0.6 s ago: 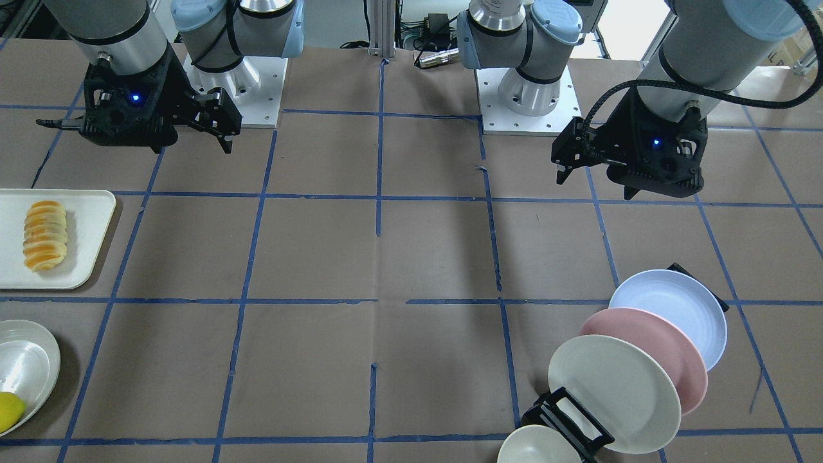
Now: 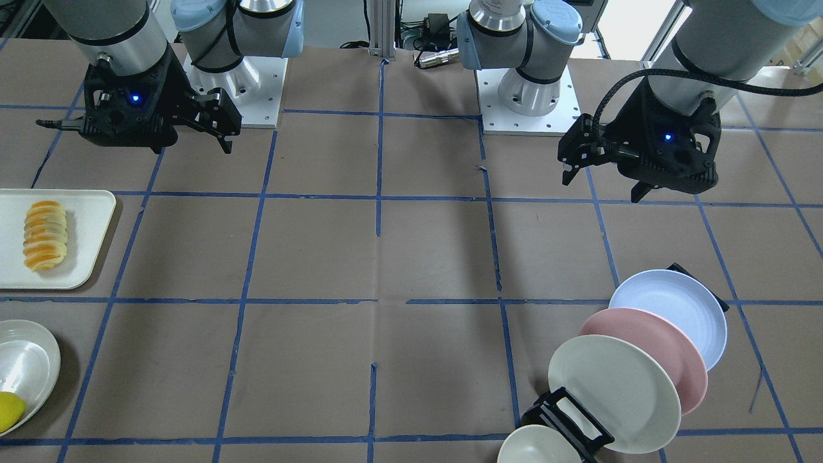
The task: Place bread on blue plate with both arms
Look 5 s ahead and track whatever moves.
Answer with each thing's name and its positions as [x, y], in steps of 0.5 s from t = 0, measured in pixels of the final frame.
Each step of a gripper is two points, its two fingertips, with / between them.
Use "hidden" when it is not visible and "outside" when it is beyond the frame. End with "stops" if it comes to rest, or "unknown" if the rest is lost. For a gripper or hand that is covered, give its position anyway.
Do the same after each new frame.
striped bread roll: [45, 235] [45, 235] [45, 235] [45, 235] [45, 235] [45, 235] [47, 236] [49, 237] [46, 225] [44, 212] [75, 196]
blue plate: [667, 322] [667, 322] [667, 322] [667, 322] [667, 322] [667, 322] [676, 302] [685, 279] [623, 249] [548, 218] [477, 211]
robot's left gripper: [631, 196]/[568, 181] [720, 204]/[656, 183] [806, 241]/[749, 215] [768, 339]/[723, 313] [732, 357]/[695, 335] [723, 353]/[704, 343] [734, 337]/[732, 337] [747, 305]/[746, 304] [729, 239]/[727, 238] [641, 211]/[638, 211] [519, 211]/[517, 211]
robot's right gripper: [228, 150]/[164, 150] [188, 163]/[124, 166] [99, 196]/[40, 201] [78, 212]/[26, 217] [59, 212]/[11, 217] [64, 220]/[19, 226] [70, 226]/[28, 232] [63, 230]/[43, 233] [44, 228]/[34, 229] [30, 209]/[21, 210] [93, 178]/[85, 178]

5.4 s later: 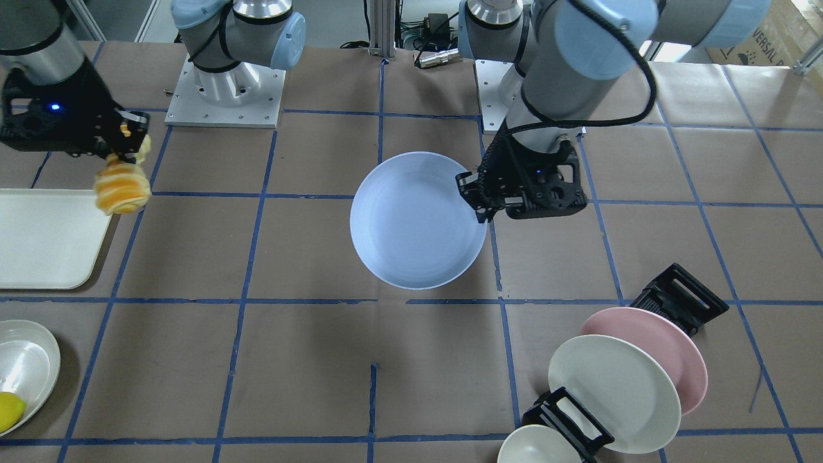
striped bread roll: [123, 180] [179, 179] [235, 188] [290, 222] [346, 255] [378, 273] stops
blue plate: [418, 220] [403, 245] [392, 264] stops
robot's left gripper: [454, 226]/[452, 226] [435, 231]/[432, 231] [465, 232]/[422, 233] [597, 242]/[542, 239] [677, 191]/[612, 190] [681, 185]/[615, 184] [673, 183]/[609, 182] stops
robot's right gripper: [178, 163]/[170, 163] [213, 162]/[206, 162] [244, 174]/[237, 173] [318, 225]/[312, 224] [372, 259]/[366, 259] [382, 261]/[376, 261] [398, 256]/[375, 255] [404, 259]/[356, 261] [333, 271]/[275, 275] [248, 222]/[186, 222] [232, 145]/[171, 143]

